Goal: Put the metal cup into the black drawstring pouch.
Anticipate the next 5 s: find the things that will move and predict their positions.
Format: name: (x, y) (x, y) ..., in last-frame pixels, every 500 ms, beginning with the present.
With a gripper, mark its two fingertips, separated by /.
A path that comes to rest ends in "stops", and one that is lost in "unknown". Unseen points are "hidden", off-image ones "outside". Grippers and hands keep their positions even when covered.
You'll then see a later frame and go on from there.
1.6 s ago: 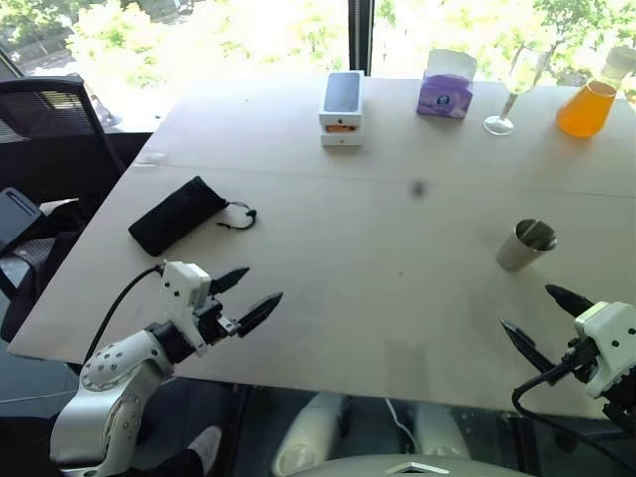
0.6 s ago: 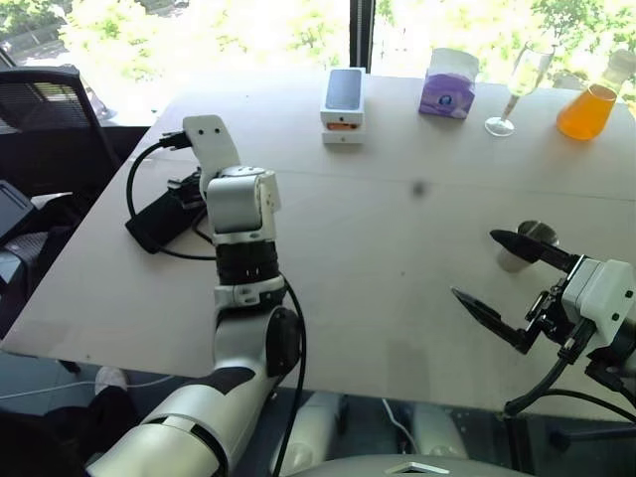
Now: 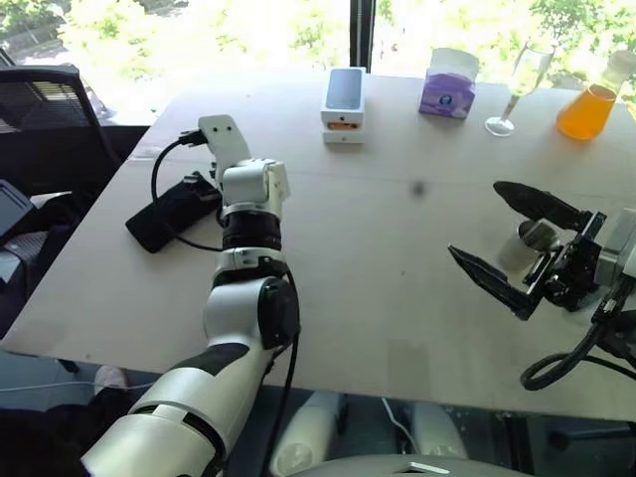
black drawstring pouch: (177, 215) (177, 215) (177, 215) (173, 215) (188, 212) (309, 188) (303, 197) (297, 206) (293, 201) (288, 198) (296, 199)
left gripper: (191, 184)/(218, 206) (185, 187)/(207, 207) (180, 189)/(197, 208) (170, 192)/(182, 205) (198, 192)/(204, 198) (313, 189)/(318, 196) (301, 203)/(309, 212) (289, 216)/(299, 228) (291, 203)/(310, 223) (289, 193)/(316, 219) (294, 195)/(322, 222)
right gripper: (493, 185)/(447, 246) (517, 172)/(481, 232) (542, 159)/(514, 218) (544, 166)/(517, 224) (550, 183)/(516, 233) (539, 211)/(497, 255) (526, 242)/(489, 290) (513, 272)/(481, 324) (516, 276)/(486, 330) (516, 278)/(486, 333) (518, 268)/(487, 320)

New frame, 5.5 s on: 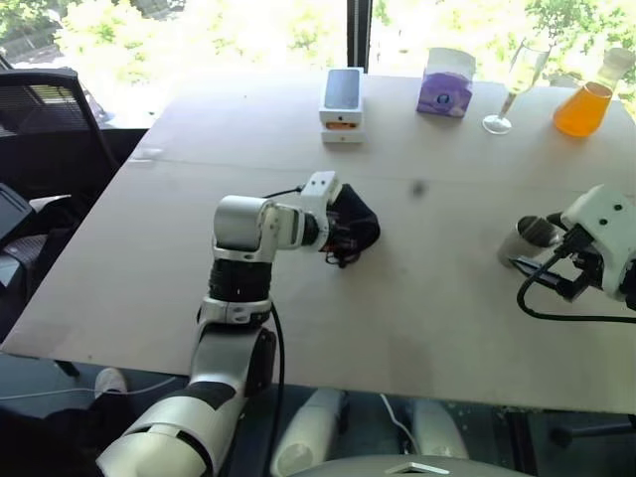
black drawstring pouch: (348, 217) (359, 217) (358, 219) (361, 208) (362, 210) (362, 208) (367, 194) (367, 186) (362, 185) (358, 189) (354, 193)
metal cup: (526, 244) (526, 244) (526, 244) (487, 214) (433, 223) (404, 225) (398, 212) (405, 198) (406, 195) hidden hidden
left gripper: (352, 221)/(359, 242) (370, 224)/(374, 238) (366, 227)/(371, 241) (374, 212)/(378, 223) (383, 210)/(386, 221) (391, 206)/(393, 217) (394, 198)/(397, 207) (394, 191)/(397, 199) (384, 189)/(387, 197) (384, 193)/(387, 201) (384, 198)/(387, 206)
right gripper: (542, 220)/(509, 259) (524, 225)/(498, 256) (517, 230)/(502, 253) (468, 208)/(452, 221) (417, 214)/(404, 227) (393, 214)/(382, 228) (396, 201)/(386, 213) (406, 187)/(395, 197) (401, 189)/(388, 198) (385, 194)/(373, 203) (369, 199)/(358, 209)

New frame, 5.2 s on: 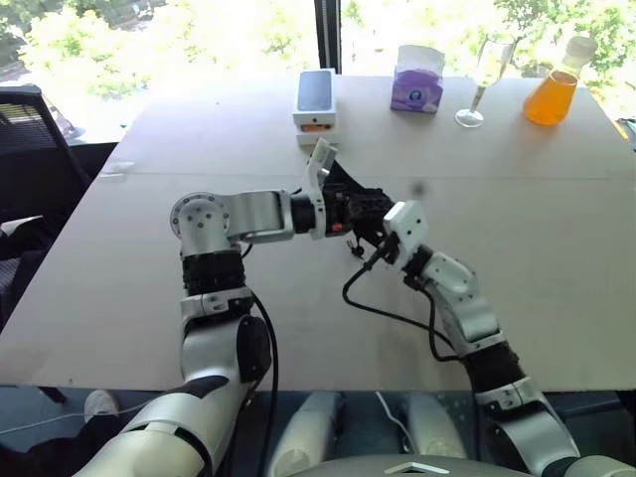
black drawstring pouch: (353, 195) (350, 204) (349, 213) (352, 219) (355, 226) (357, 226) (355, 226) (352, 226) (352, 226) (376, 224) (368, 224)
left gripper: (384, 200)/(387, 208) (381, 203)/(384, 211) (379, 210)/(382, 218) (381, 214)/(384, 223) (384, 219)/(387, 228) (388, 219)/(391, 228) (384, 216)/(387, 225) (380, 216)/(383, 224) (379, 215)/(382, 223) (407, 204)/(421, 218) (394, 183)/(409, 194)
right gripper: (363, 201)/(352, 211) (358, 206)/(348, 216) (356, 212)/(346, 222) (354, 218)/(344, 228) (352, 224)/(342, 235) (360, 225)/(349, 238) (370, 228)/(358, 242) (386, 237)/(375, 248) (396, 245)/(388, 256) (386, 270)/(365, 294) (399, 255)/(374, 284)

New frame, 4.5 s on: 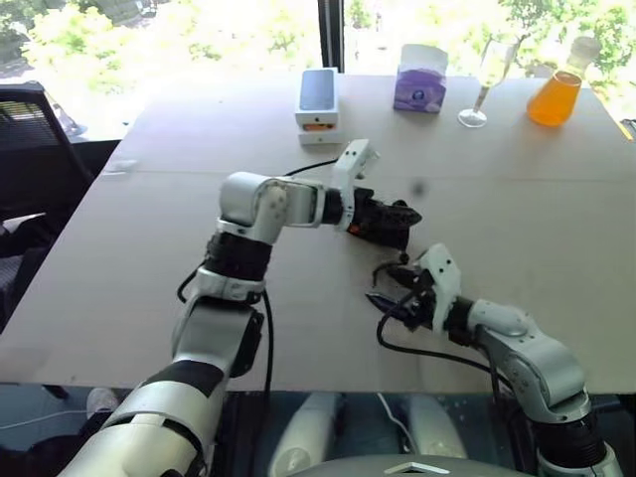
black drawstring pouch: (376, 224) (368, 224) (367, 224) (375, 224) (376, 225) (371, 225) (369, 225) (396, 219) (421, 210) (421, 212) (417, 215)
left gripper: (407, 204)/(421, 218) (394, 183)/(409, 194) (349, 162)/(375, 169) (321, 211)/(334, 242) (316, 255)/(319, 305) (321, 260)/(325, 310) (325, 258)/(332, 307) (365, 210)/(383, 256) (423, 158)/(441, 197) (446, 141)/(466, 171) (445, 156)/(461, 179)
right gripper: (386, 270)/(365, 294) (399, 255)/(374, 284) (388, 259)/(377, 271) (423, 275)/(418, 281) (451, 281)/(435, 293) (429, 262)/(407, 279) (409, 251)/(397, 260) (454, 197)/(448, 204) (473, 141)/(467, 154) (465, 137)/(460, 149) (489, 131)/(483, 142)

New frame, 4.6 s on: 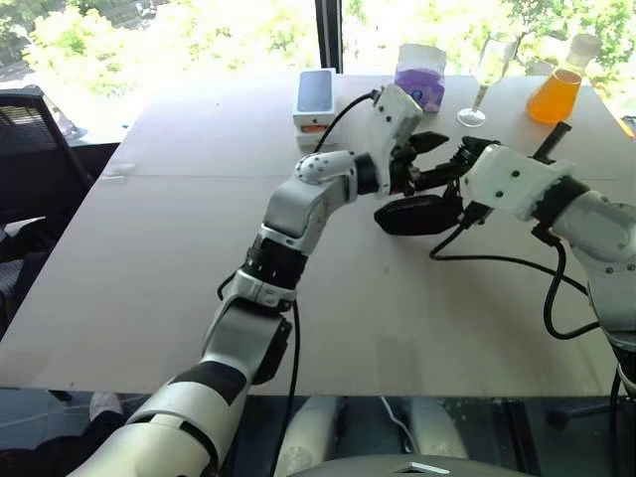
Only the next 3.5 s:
black drawstring pouch: (420, 213) (417, 216) (413, 220) (410, 223) (410, 227) (388, 225) (357, 230) (344, 233)
left gripper: (449, 138)/(470, 167) (443, 161)/(458, 182) (438, 184)/(446, 197) (433, 202)/(439, 210) (439, 213)/(443, 222) (400, 208)/(417, 235) (353, 179)/(379, 202) (317, 162)/(347, 180)
right gripper: (464, 137)/(459, 149) (495, 129)/(489, 141) (525, 121)/(519, 132) (549, 131)/(543, 140) (549, 207)/(543, 215) (517, 246)/(487, 269) (505, 241)/(468, 269) (502, 236)/(464, 266)

